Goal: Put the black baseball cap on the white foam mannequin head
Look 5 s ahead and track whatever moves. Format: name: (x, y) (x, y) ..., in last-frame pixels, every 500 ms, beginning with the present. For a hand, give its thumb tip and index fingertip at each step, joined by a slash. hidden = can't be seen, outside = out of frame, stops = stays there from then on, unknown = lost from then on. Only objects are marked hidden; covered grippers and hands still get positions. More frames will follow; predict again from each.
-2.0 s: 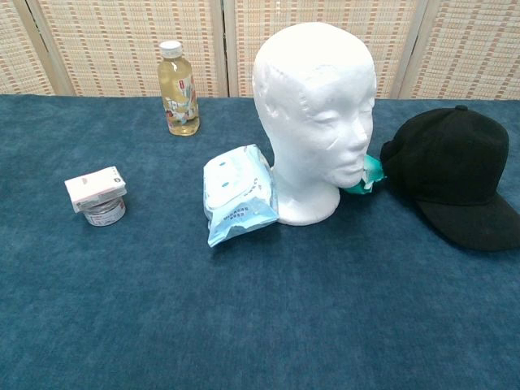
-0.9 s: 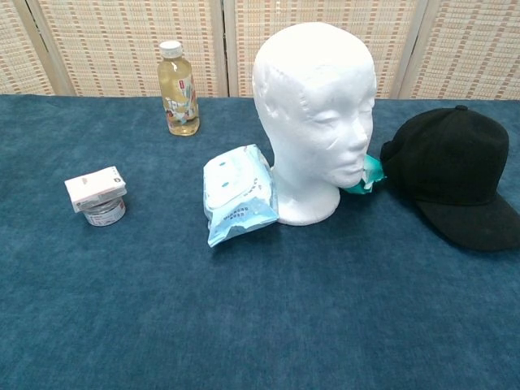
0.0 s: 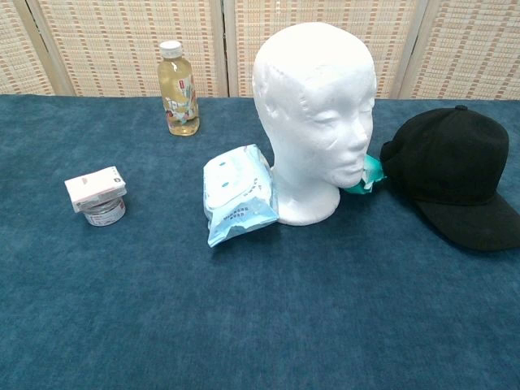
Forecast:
black baseball cap: (453, 173) (453, 173) (453, 173) (450, 166) (444, 145) (442, 122) (443, 111) (445, 105) (447, 93) (437, 69) (405, 30)
five-fingered robot hand: outside outside (518, 258)/(518, 230) (510, 241)/(513, 217) (501, 206)/(506, 178) (500, 164)/(498, 132) (506, 135)/(504, 111) (515, 115)/(513, 95) outside outside outside

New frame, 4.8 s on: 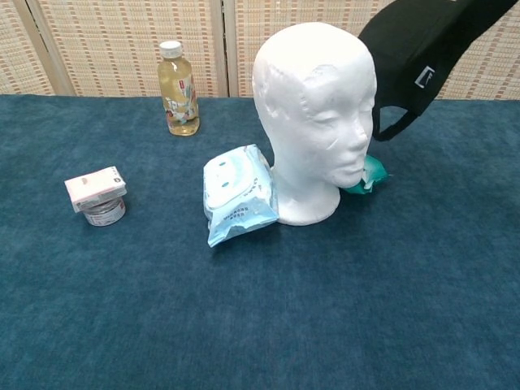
black baseball cap: (421, 42) (380, 12) (353, 0) (331, 2) (300, 15) (267, 27) (261, 31) (291, 32) (309, 41) (322, 56) (331, 68)
five-fingered robot hand: outside outside outside outside outside outside outside outside (429, 2)/(417, 0) (446, 14)/(431, 6) (455, 47)/(440, 36)

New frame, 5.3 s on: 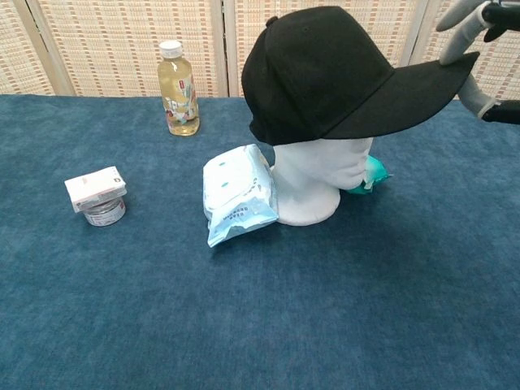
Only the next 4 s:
black baseball cap: (336, 80) (342, 93) (347, 98) (333, 97) stops
five-fingered robot hand: (459, 75)/(444, 63) (459, 106)/(441, 93) (465, 123)/(448, 109) (443, 151)/(437, 95) (452, 159)/(446, 61) (483, 147)/(476, 46) outside outside outside

